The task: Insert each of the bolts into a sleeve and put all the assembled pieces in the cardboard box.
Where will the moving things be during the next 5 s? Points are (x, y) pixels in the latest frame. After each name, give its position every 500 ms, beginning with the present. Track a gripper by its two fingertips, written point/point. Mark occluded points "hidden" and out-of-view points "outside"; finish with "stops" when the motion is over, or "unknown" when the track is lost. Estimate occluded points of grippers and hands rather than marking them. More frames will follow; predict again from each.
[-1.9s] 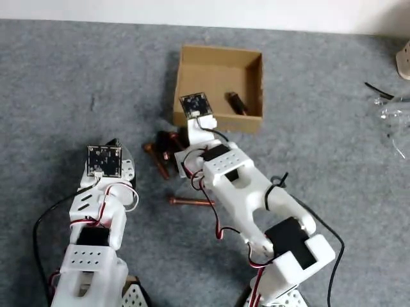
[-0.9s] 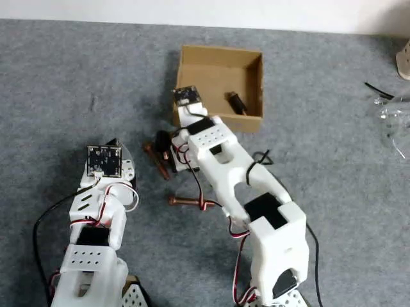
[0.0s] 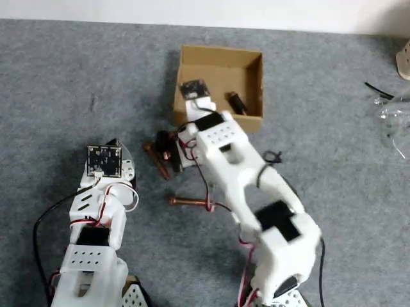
black sleeve: hidden hidden (220, 156) (226, 162) stops
copper bolt: (156, 161) (156, 161) (156, 161) (156, 161) (156, 161) (156, 161) (156, 161) (153, 164) (150, 167) (147, 170) (147, 170)
left gripper: (115, 139)/(119, 140) (115, 137)/(119, 139) (125, 139)/(131, 140) (142, 147)/(154, 148) (143, 154)/(164, 153) (147, 158)/(164, 155) (151, 161)/(162, 158) (146, 162)/(157, 159) (142, 164)/(151, 160) (138, 166)/(146, 161) (138, 166)/(145, 161)
right gripper: (188, 163)/(200, 157) (202, 158)/(213, 153) (216, 162)/(228, 158) (221, 168)/(233, 165) stops

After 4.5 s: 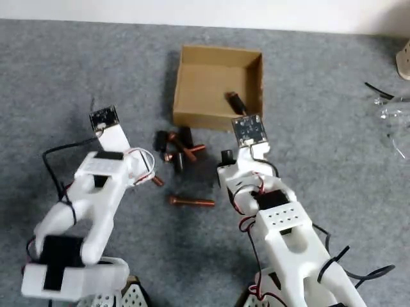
black sleeve: (227, 159) (227, 159) (227, 159) (227, 158) (227, 157) (227, 158) (213, 158) (199, 157) stops
copper bolt: (147, 170) (147, 170) hidden hidden hidden (135, 137) (146, 132) (161, 129) (174, 132) (178, 133) (184, 138)
left gripper: (138, 166)/(146, 161) (138, 166)/(145, 161) (134, 160)/(142, 156) (130, 153)/(139, 152) (129, 148)/(138, 147) (131, 142)/(141, 142) (142, 133)/(154, 132) (156, 126)/(171, 125) (170, 131)/(187, 129) (174, 133)/(190, 130) (180, 138)/(194, 136)
right gripper: (222, 166)/(234, 162) (222, 166)/(234, 162) (221, 165)/(234, 161) (221, 164)/(234, 160) (221, 164)/(234, 160) (221, 164)/(235, 160) (207, 163)/(220, 157) (192, 162)/(205, 154) stops

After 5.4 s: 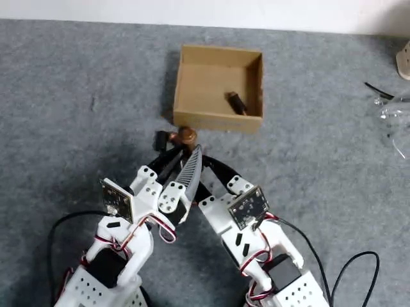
black sleeve: (197, 161) (199, 159) (199, 159) (199, 160) (206, 156) (214, 159) (217, 152) (218, 135) (220, 118) (223, 113) (226, 108)
copper bolt: (190, 145) (199, 161) (200, 162) (200, 161) (206, 157) (214, 159) (217, 152) (218, 135) (220, 118) (223, 113) (226, 108)
left gripper: (183, 146)/(199, 145) (174, 145)/(225, 162) (152, 135)/(187, 142) (140, 139)/(152, 142) (125, 144)/(129, 145) (113, 146)/(117, 147) (109, 146)/(112, 146) stops
right gripper: (191, 165)/(204, 157) (192, 162)/(205, 155) (192, 162)/(205, 155) (193, 162)/(206, 155) (199, 159)/(212, 152) (207, 162)/(220, 155) (211, 155)/(223, 149) (212, 139)/(225, 133) (214, 123)/(227, 117) (217, 117)/(231, 111) (220, 111)/(235, 105)

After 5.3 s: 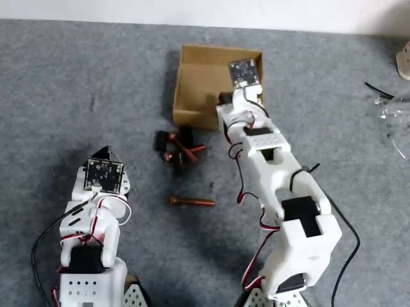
black sleeve: (179, 163) (179, 163) (179, 163) (179, 163) hidden hidden hidden (191, 156) (212, 161) (226, 161) (235, 156)
right gripper: (222, 107)/(238, 102) (212, 128)/(226, 122) (203, 148)/(215, 143) (187, 160)/(201, 154) (174, 163)/(190, 154) (172, 164)/(187, 156) (175, 163)/(188, 156) (186, 162)/(199, 155) (206, 168)/(220, 162) (220, 166)/(234, 162) (228, 160)/(242, 156)

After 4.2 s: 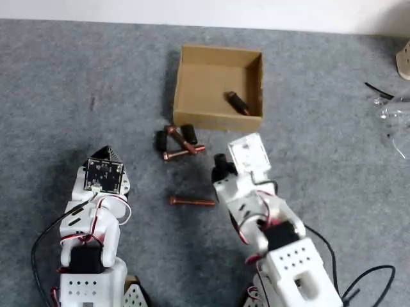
black sleeve: (221, 164) (230, 159) (237, 155) stops
left gripper: (108, 146)/(111, 146) (108, 144)/(112, 145) (114, 143)/(118, 144) (139, 142)/(148, 141) (163, 135)/(186, 129) (170, 149)/(211, 136) (161, 141)/(194, 120) (165, 143)/(185, 130) (165, 143)/(181, 130) (167, 141)/(178, 131) (170, 138)/(177, 133)
right gripper: (215, 170)/(229, 165) (223, 164)/(237, 159) (229, 159)/(244, 155) stops

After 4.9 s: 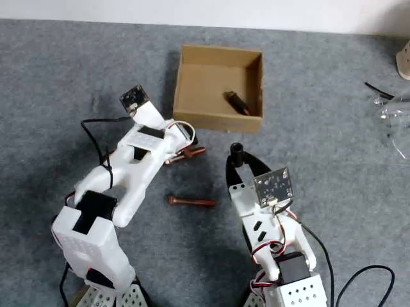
copper bolt: (179, 141) (178, 140) (178, 140) hidden (164, 173) (130, 169) (122, 191) stops
left gripper: (170, 138)/(177, 133) (169, 137)/(177, 132) (169, 135)/(177, 131) (166, 146)/(175, 145) (161, 164)/(170, 164) (125, 163)/(134, 162) (113, 183)/(122, 179) stops

